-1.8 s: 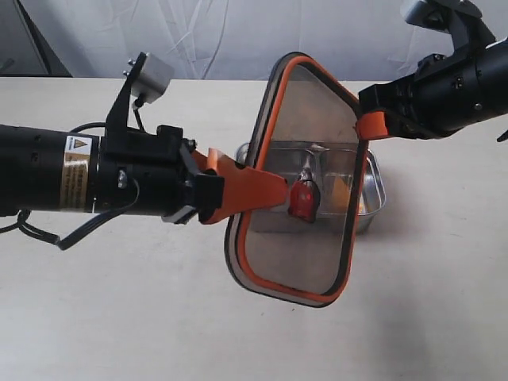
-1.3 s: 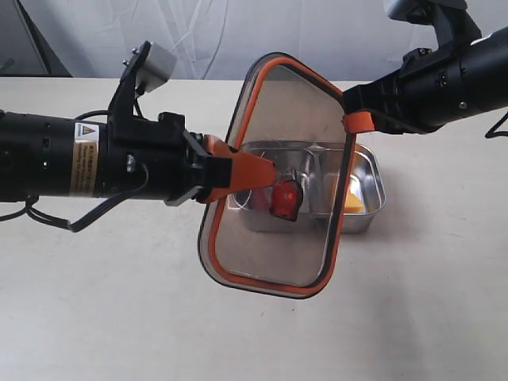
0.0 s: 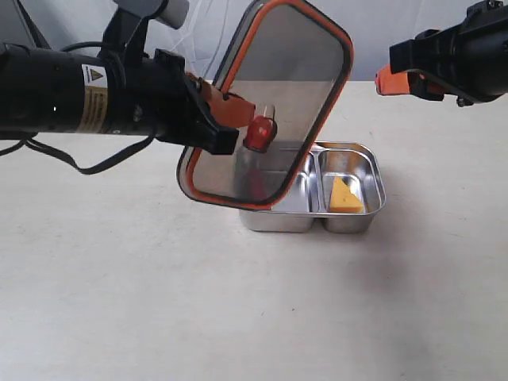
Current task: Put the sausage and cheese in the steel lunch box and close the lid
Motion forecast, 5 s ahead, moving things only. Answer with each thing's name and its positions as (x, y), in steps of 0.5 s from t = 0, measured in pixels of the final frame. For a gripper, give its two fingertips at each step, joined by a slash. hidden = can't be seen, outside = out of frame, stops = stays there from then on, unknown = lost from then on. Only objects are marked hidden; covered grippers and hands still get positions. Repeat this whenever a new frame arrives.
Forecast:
tinted lid with orange valve: (265, 102) (241, 67) (266, 96) (272, 139) (292, 142) (308, 146) (308, 157) (309, 167) (307, 175) (306, 181) (306, 184)
robot's left gripper: (243, 105)/(252, 110) (207, 57)/(216, 68) (239, 86)/(239, 100) (270, 119)/(268, 131) (295, 123)/(293, 134) (308, 139)/(305, 150) (308, 147)/(306, 157) (308, 157)/(306, 168) (308, 151)/(301, 188) (308, 163)/(304, 204) (300, 178)/(297, 218)
robot's right gripper: (373, 84)/(403, 85) (398, 65)/(431, 68) (449, 41)/(487, 48) (498, 43)/outside (505, 44)/outside (506, 50)/outside outside outside outside outside outside

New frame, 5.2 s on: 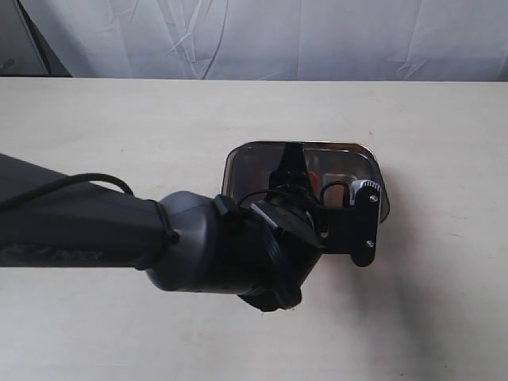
robot's left gripper: (297, 182)/(295, 222) (298, 181)/(295, 222) (303, 182)/(301, 224) (322, 173)/(319, 219) (287, 240)/(287, 241) (245, 268)/(245, 268) (241, 270)/(241, 270) (240, 267)/(240, 267) (252, 251)/(252, 252) (257, 245)/(257, 246) (251, 259)/(252, 259)

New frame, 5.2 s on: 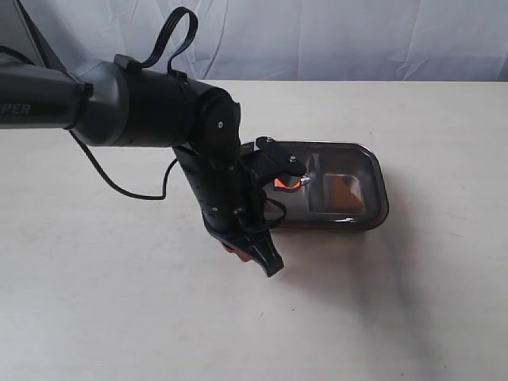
tinted lid with orange valve: (306, 185) (307, 178) stops
robot's left gripper: (253, 258)/(253, 258) (268, 242)/(268, 243) (273, 226)/(273, 226) (273, 230)/(273, 231) (266, 229)/(266, 229) (218, 173)/(219, 173) (196, 168)/(196, 168) (175, 187)/(176, 187) (178, 207)/(179, 207) (189, 196)/(190, 196) (206, 206)/(206, 206)
robot's right gripper: outside outside outside outside outside (460, 179)/(460, 179) (434, 188)/(434, 188) (411, 209)/(411, 209) stops

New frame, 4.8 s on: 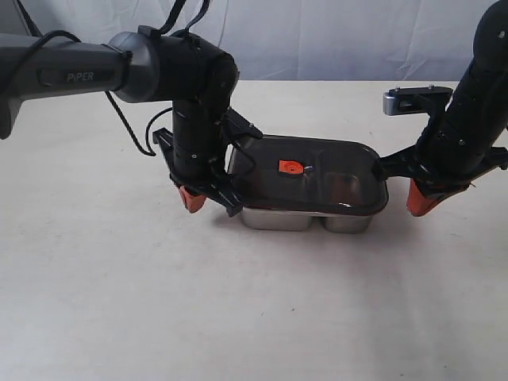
robot's left gripper: (196, 209)/(196, 209) (213, 208)/(214, 208) (219, 204)/(219, 204) (215, 206)/(215, 206) (195, 185)/(195, 185) (195, 183)/(196, 183) (206, 177)/(206, 178) (251, 157)/(251, 157) (254, 164)/(254, 164) (251, 174)/(251, 174) (251, 176)/(251, 176)
robot's right gripper: (411, 214)/(411, 214) (410, 211)/(410, 211) (409, 209)/(409, 209) (408, 214)/(408, 214) (395, 215)/(395, 215) (394, 206)/(394, 206) (415, 206)/(415, 206) (391, 149)/(391, 149) (374, 148)/(374, 148) (362, 168)/(362, 168) (360, 178)/(360, 178)

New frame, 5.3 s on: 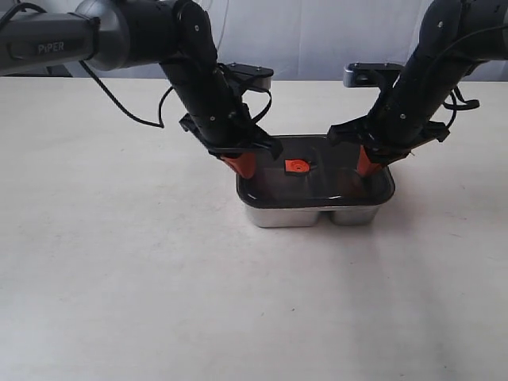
robot's left gripper: (251, 179)/(251, 179) (251, 181)/(251, 181) (252, 120)/(252, 120) (230, 73)/(231, 74) (188, 115)/(188, 115) (183, 140)/(184, 140) stops
robot's right gripper: (360, 179)/(360, 179) (359, 188)/(359, 188) (367, 152)/(367, 152) (385, 127)/(385, 127) (398, 133)/(398, 133) (406, 127)/(406, 127) (419, 108)/(419, 108) outside outside outside outside

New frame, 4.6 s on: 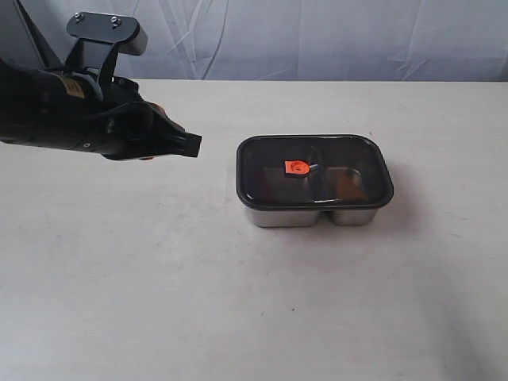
robot's left gripper: (183, 139)/(183, 139) (183, 139)/(183, 139) (183, 139)/(183, 139) (64, 90)/(64, 90) outside outside outside outside outside stops

